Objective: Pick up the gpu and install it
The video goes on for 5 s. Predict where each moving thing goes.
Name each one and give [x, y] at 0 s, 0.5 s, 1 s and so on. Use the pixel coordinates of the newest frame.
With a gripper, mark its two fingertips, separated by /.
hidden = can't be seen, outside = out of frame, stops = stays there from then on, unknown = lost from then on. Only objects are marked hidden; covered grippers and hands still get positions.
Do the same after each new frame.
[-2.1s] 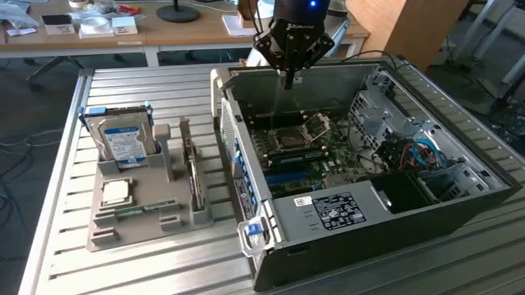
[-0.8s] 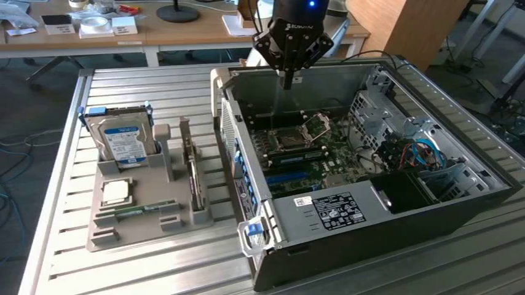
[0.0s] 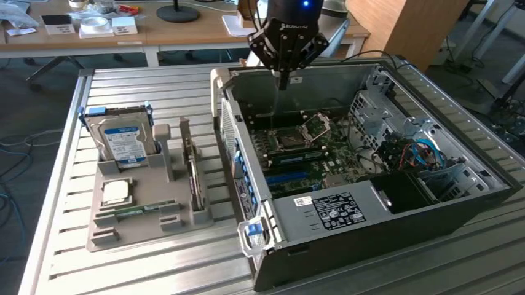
gripper: [280, 86]/[279, 86] [276, 86]/[276, 86] [271, 87]/[270, 87] [264, 88]/[263, 88] [257, 88]/[257, 88] [251, 89]/[250, 89] [244, 90]/[244, 90] [241, 90]/[241, 90] stops

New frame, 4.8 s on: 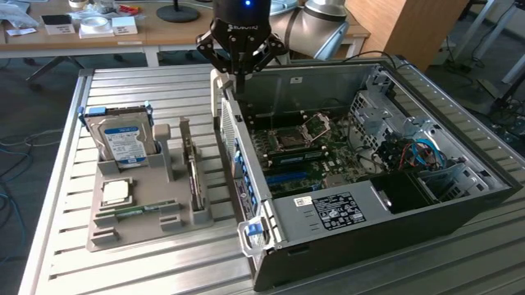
gripper: [239, 90]/[238, 90] [235, 90]/[235, 90] [232, 91]/[232, 91] [227, 91]/[227, 91] [221, 92]/[220, 92] [215, 93]/[215, 93] [210, 93]/[209, 93] [206, 93]/[206, 93] stops

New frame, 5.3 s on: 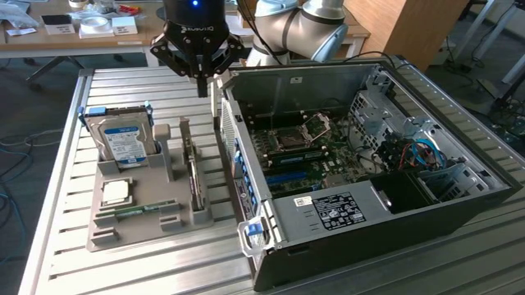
gripper: [202, 94]/[202, 94] [199, 94]/[198, 94] [192, 95]/[192, 95] [187, 96]/[187, 96] [186, 96]/[186, 96] [186, 97]/[186, 97] [187, 101]/[186, 101] [187, 105]/[187, 105] [188, 109]/[187, 109] [186, 109]/[185, 109] [181, 110]/[181, 110]

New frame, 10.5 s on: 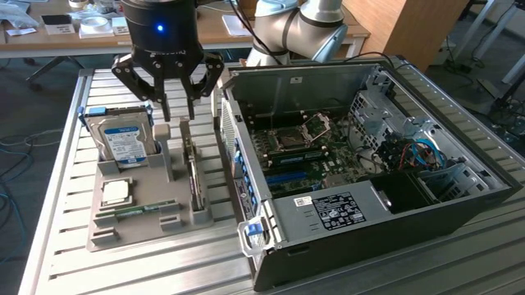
gripper: [191, 116]/[170, 118] [192, 121]/[170, 122] [192, 125]/[171, 127] [193, 129]/[172, 131] [193, 133]/[173, 134] [193, 136]/[173, 138] stops

